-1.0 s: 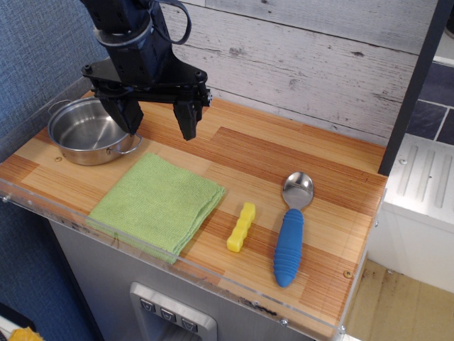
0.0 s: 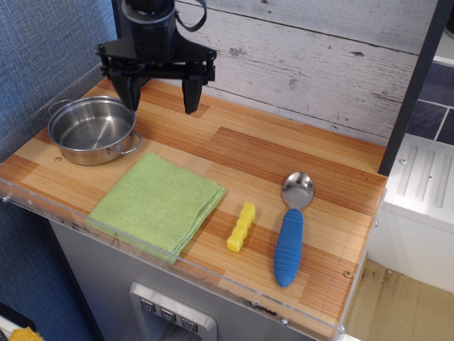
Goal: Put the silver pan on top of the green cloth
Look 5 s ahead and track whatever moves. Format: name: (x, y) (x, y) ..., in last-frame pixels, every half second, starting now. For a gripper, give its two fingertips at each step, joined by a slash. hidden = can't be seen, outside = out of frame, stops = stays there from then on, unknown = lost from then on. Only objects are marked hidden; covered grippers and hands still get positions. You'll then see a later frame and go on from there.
silver pan: (93, 131) (93, 131) (93, 131) (92, 131) (84, 131) (81, 138) (77, 144) (81, 123) (94, 104) (103, 140) (113, 180)
black robot gripper: (133, 111)/(190, 113) (122, 102)/(176, 108) (111, 104)/(160, 114) (103, 118)/(147, 127) (106, 134)/(130, 138) (109, 139)/(126, 142) (111, 143)/(122, 147) (116, 122)/(127, 126) (131, 106)/(143, 109) (145, 145)/(157, 150) (155, 188)/(168, 193)

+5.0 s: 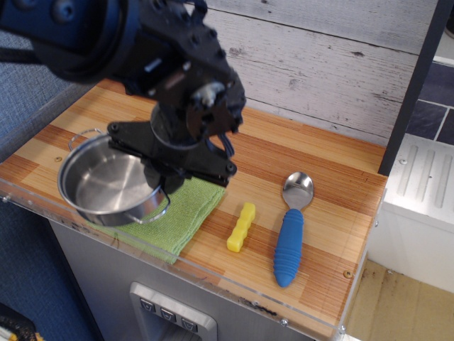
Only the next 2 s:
silver pan: (113, 180) (131, 191) (137, 189) stops
black robot gripper: (155, 188)/(168, 193) (168, 202)/(182, 207) (173, 198)/(186, 204) (155, 187)/(200, 204) (159, 168)/(215, 184)

